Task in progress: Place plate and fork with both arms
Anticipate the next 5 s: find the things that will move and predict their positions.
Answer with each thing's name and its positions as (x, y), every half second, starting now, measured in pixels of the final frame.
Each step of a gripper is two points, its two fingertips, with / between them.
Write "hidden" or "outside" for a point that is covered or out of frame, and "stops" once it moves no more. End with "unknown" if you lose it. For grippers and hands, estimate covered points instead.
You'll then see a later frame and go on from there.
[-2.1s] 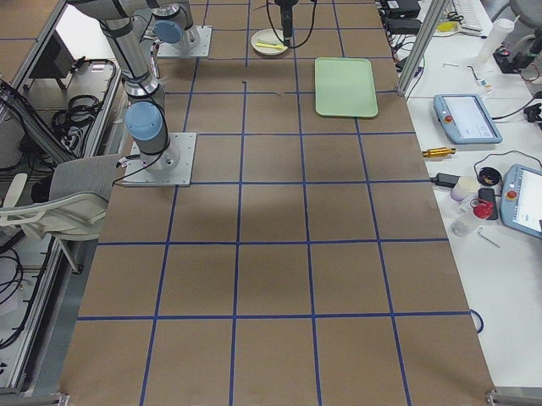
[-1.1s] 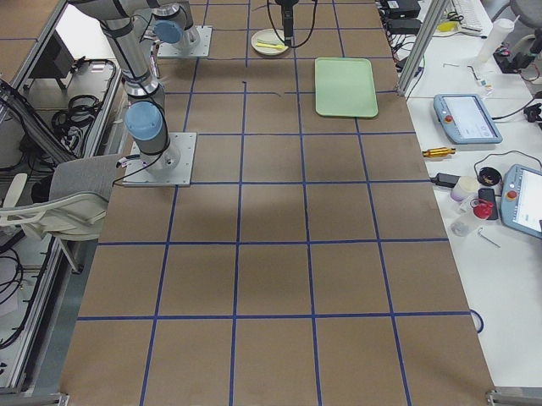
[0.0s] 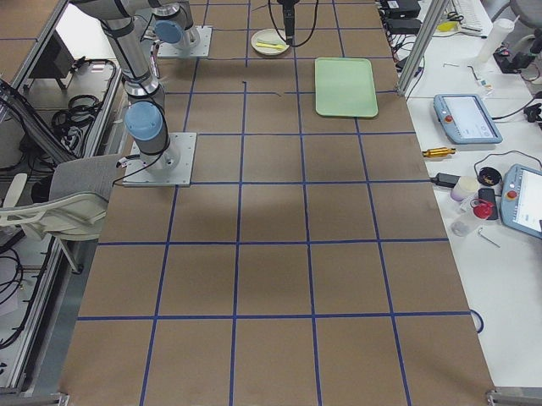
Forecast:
white plate: (270, 41) (270, 41) (270, 41) (270, 41) (270, 41) (270, 41) (276, 41) (289, 41) (301, 40) (323, 53) (341, 69)
yellow fork: (270, 46) (270, 46) (270, 46) (270, 46) (270, 46) (270, 46) (276, 45) (288, 45) (300, 44) (322, 58) (340, 73)
pale green spoon: (271, 41) (271, 41) (271, 41) (271, 41) (271, 41) (271, 41) (277, 41) (289, 41) (301, 41) (323, 54) (341, 70)
robot's left gripper: outside outside outside outside (287, 3)/(290, 12) (276, 21)/(278, 30) (268, 30)/(268, 35) (273, 33)/(273, 34) (296, 31)/(296, 32) (321, 44)/(321, 45) (335, 61)/(336, 61)

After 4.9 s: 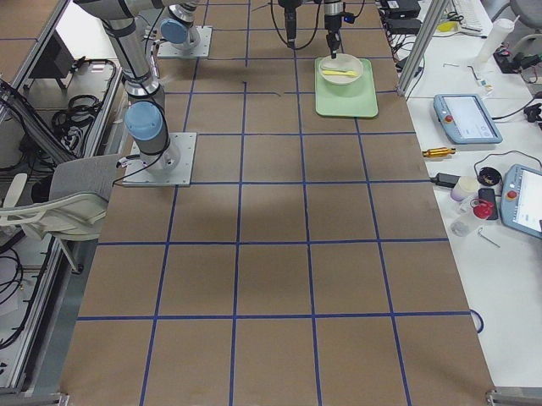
robot's left gripper: (334, 60)/(335, 60) (340, 65)/(340, 66) (335, 50)/(340, 54) (312, 7)/(318, 17) outside/(289, 4) outside/(279, 4) stops
robot's right gripper: (290, 32)/(291, 47) (290, 32)/(291, 47) (289, 32)/(291, 47) (290, 33)/(291, 48) (304, 37)/(306, 52) (329, 50)/(329, 64) (340, 67)/(340, 79) (340, 76)/(341, 85) (341, 79)/(341, 85) stops

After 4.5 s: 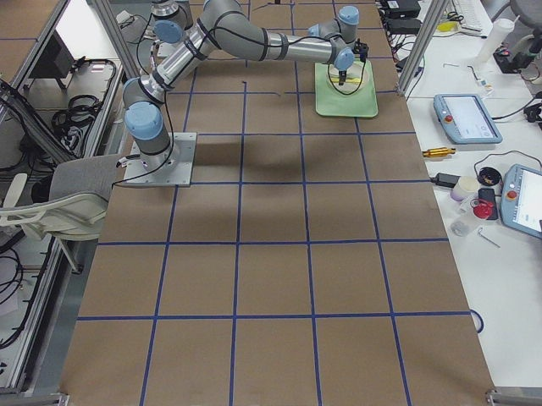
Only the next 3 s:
yellow fork: (346, 80) (345, 79) (345, 79) (345, 90) (343, 101) stops
robot's right gripper: (341, 79)/(341, 85) (341, 81)/(341, 85) (339, 79)/(339, 82) (343, 88)/(344, 91) (337, 102)/(337, 105) (334, 87)/(336, 98) (313, 65)/(315, 80)

